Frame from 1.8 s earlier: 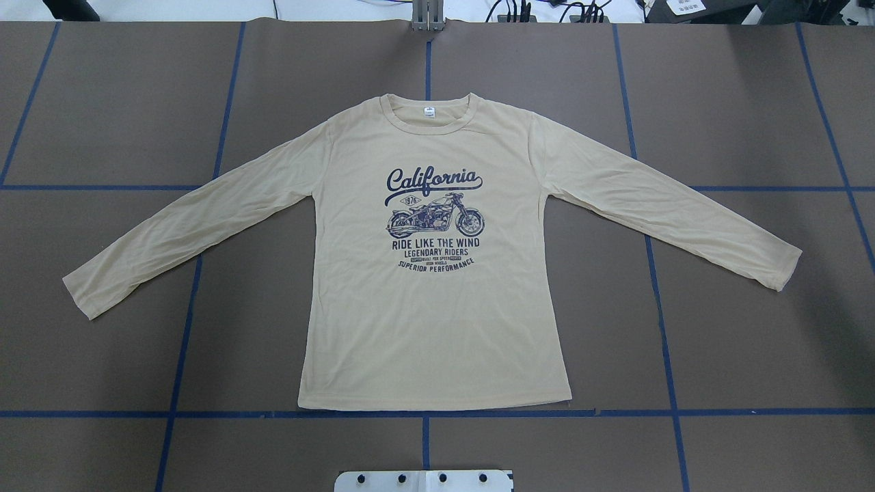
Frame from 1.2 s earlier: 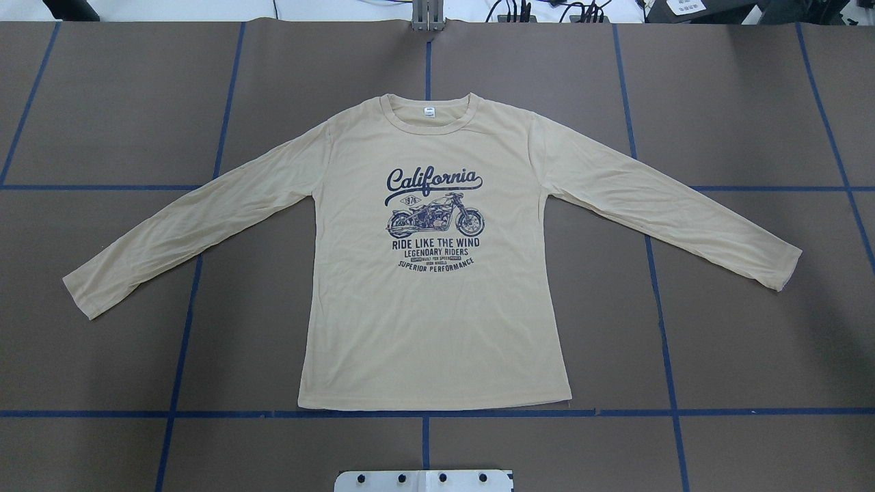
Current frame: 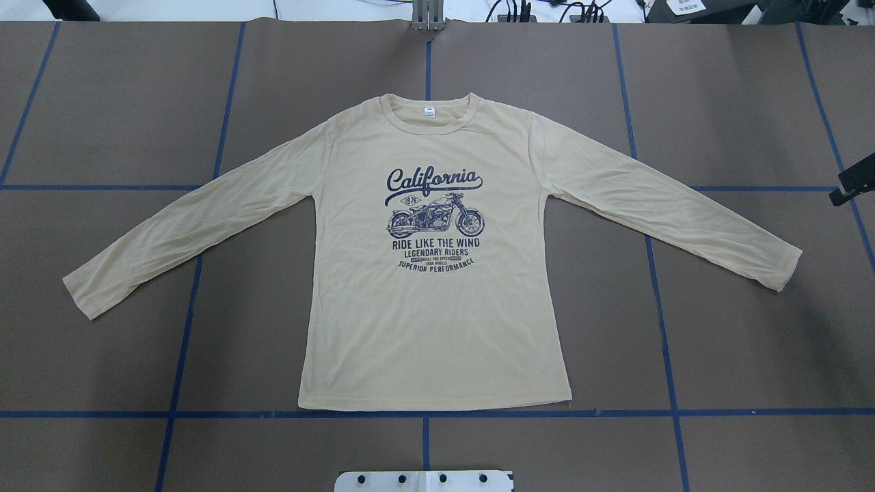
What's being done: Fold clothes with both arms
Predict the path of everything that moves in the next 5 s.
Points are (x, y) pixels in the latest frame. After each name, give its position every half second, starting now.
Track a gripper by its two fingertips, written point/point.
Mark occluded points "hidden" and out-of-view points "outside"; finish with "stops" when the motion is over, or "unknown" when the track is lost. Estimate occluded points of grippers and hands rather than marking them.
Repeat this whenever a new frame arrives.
cream long-sleeve shirt: (431, 246) (431, 246) (431, 246) (431, 246) (431, 246) (431, 246) (431, 246) (430, 246) (428, 246) (416, 246) (405, 250)
robot's right gripper: (832, 201)/outside (799, 208)/(848, 214) (788, 229)/(837, 235) (779, 244)/(827, 250) (777, 249)/(824, 254) (778, 252)/(822, 257) (784, 254)/(806, 256) (783, 248)/(784, 248) (726, 199)/(727, 199) (551, 131)/(552, 131) (418, 111)/(419, 111)

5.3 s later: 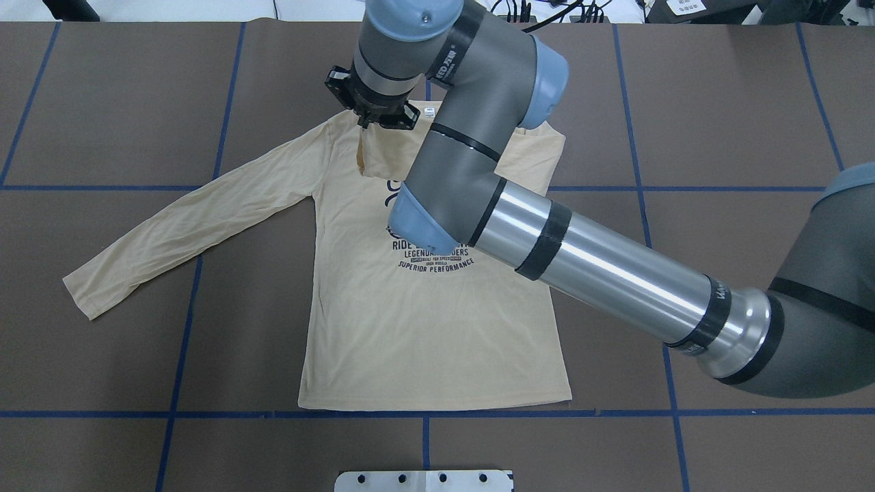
robot's left gripper: outside outside outside outside/(36, 232) (46, 260)/(76, 265) (60, 273)/(81, 277) (59, 275)/(80, 279) (61, 276)/(79, 279) (73, 275)/(75, 276) (116, 240)/(116, 240) (277, 169)/(278, 169)
robot's right gripper: (363, 123)/(364, 123) (317, 148)/(321, 150) (271, 135)/(319, 159) (360, 156)/(414, 185) (410, 175)/(463, 202) (415, 182)/(468, 207) (415, 184)/(468, 209) (415, 186)/(467, 211) (417, 186)/(469, 211) (501, 152)/(552, 176) (623, 120)/(675, 140)

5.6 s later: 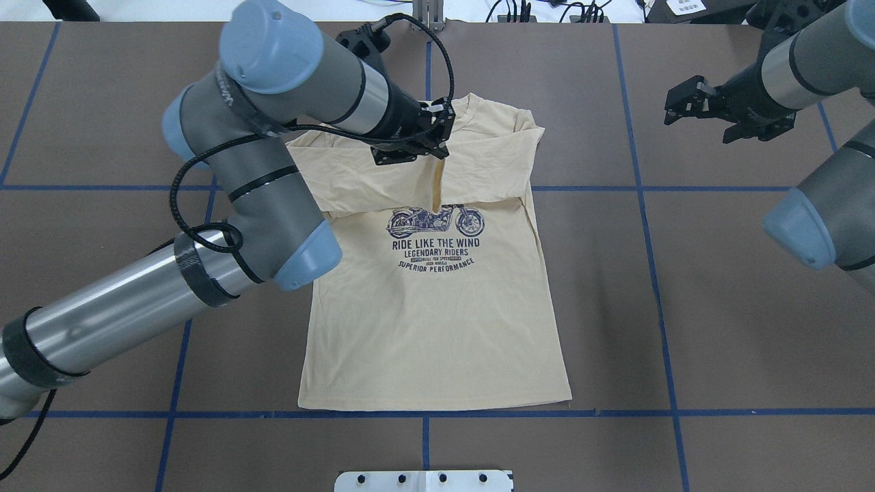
robot's left gripper: (446, 152)/(446, 152) (507, 176)/(507, 176) (515, 195)/(515, 195) (504, 202)/(535, 185) (449, 220)/(492, 195) (412, 230)/(454, 206) (406, 231)/(449, 207) stops
robot's right gripper: (668, 120)/(722, 136) (677, 126)/(731, 141) (677, 128)/(731, 143) (663, 135)/(716, 150) (564, 198)/(610, 222) (525, 313)/(568, 342) (532, 359)/(576, 386) (539, 373)/(580, 397) (546, 379)/(577, 398) (555, 386)/(579, 400) (557, 391)/(578, 404)

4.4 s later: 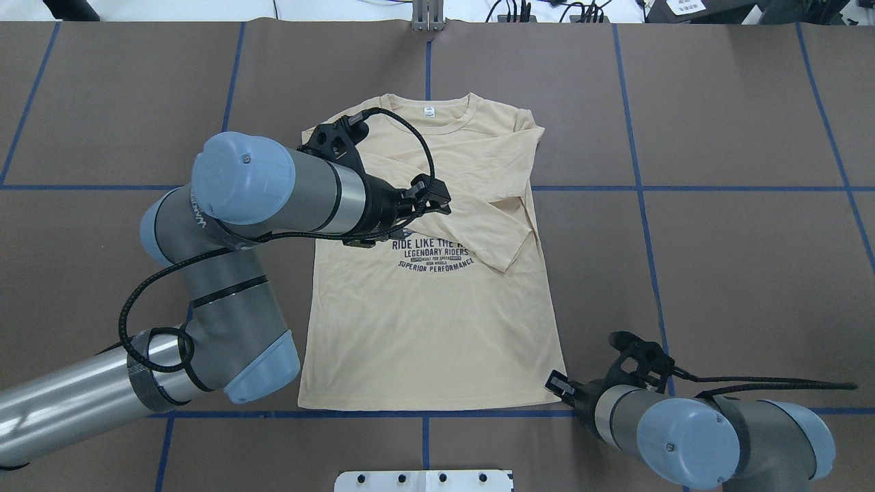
cream long-sleeve shirt: (431, 256) (431, 256) (431, 256) (431, 256) (431, 256) (431, 256) (431, 256) (431, 262) (431, 271) (433, 290) (433, 277)
robot's left gripper: (405, 232)/(447, 208) (405, 231)/(447, 208) (401, 233)/(443, 210) (376, 270)/(416, 244) (322, 378)/(359, 356) (301, 409)/(334, 391) (298, 410)/(327, 394) (314, 400)/(314, 400) (307, 411)/(307, 411) (309, 446)/(309, 446) (340, 392)/(340, 391)
robot's right gripper: (553, 384)/(577, 399) (556, 390)/(580, 404) (564, 397)/(568, 399) (569, 397)/(570, 397) (576, 399)/(576, 399) (576, 399)/(576, 399) (576, 399)/(576, 399) (574, 399)/(575, 399) (566, 424)/(567, 425) (574, 445)/(574, 445) (561, 369)/(561, 369)

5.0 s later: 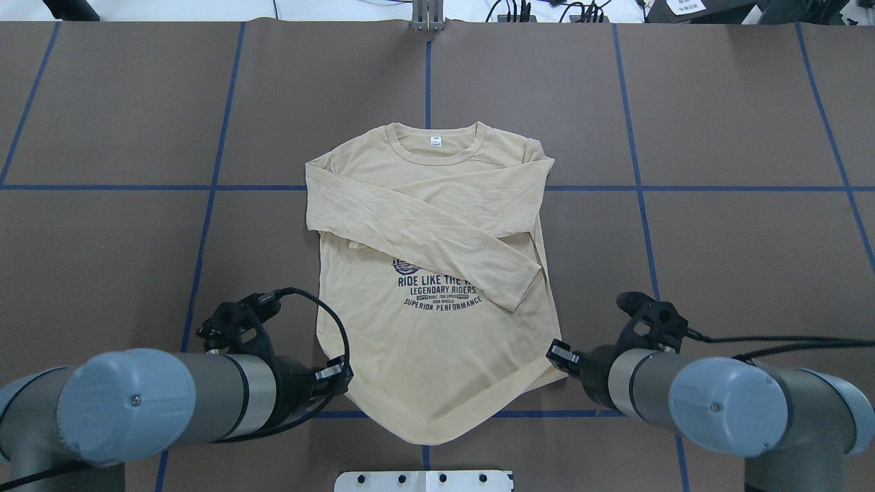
cream long-sleeve shirt: (433, 276) (436, 226) (436, 210) stops
robot's left gripper: (342, 379)/(342, 379) (315, 252)/(315, 252) (296, 211)/(297, 211) (308, 187)/(308, 187) (312, 164)/(312, 164) (316, 160)/(316, 159) (312, 163)/(317, 160) (311, 155)/(322, 150) (314, 144)/(325, 137) stops
robot's right gripper: (559, 358)/(559, 358) (572, 212)/(573, 212) (574, 155)/(574, 155) (559, 147)/(559, 147) (554, 153)/(554, 153) (552, 155)/(552, 155) (537, 149)/(552, 154) (519, 132)/(556, 148) (552, 178)/(594, 209) (546, 226)/(577, 266) (545, 249)/(574, 286)

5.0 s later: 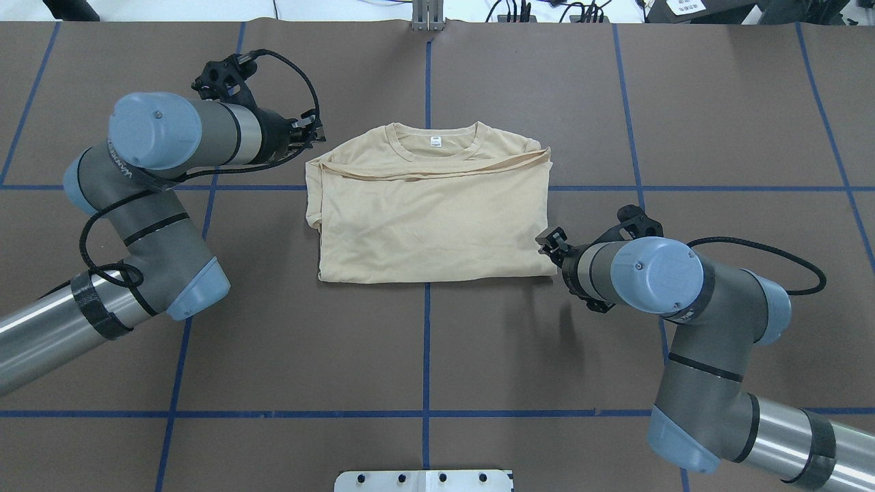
cream long-sleeve shirt: (433, 208) (433, 208) (433, 208) (433, 208) (436, 210) (460, 244) (480, 296) (493, 326) (502, 344) stops
robot's left gripper: (312, 143)/(324, 137) (309, 144)/(320, 137) (306, 145)/(318, 139) (300, 145)/(312, 138) (296, 145)/(308, 139) (298, 147)/(309, 141) (310, 153)/(321, 147) (315, 204)/(331, 194) (330, 283)/(350, 271) (340, 316)/(359, 303) (344, 336)/(364, 325)
robot's right gripper: (544, 250)/(573, 287) (536, 258)/(563, 291) (535, 261)/(554, 284) (546, 265)/(546, 265) (554, 262)/(554, 262) (566, 310)/(566, 310) (557, 457)/(557, 457) (556, 459)/(579, 479) (543, 308)/(580, 356) (543, 259)/(581, 305) (559, 220)/(599, 263)

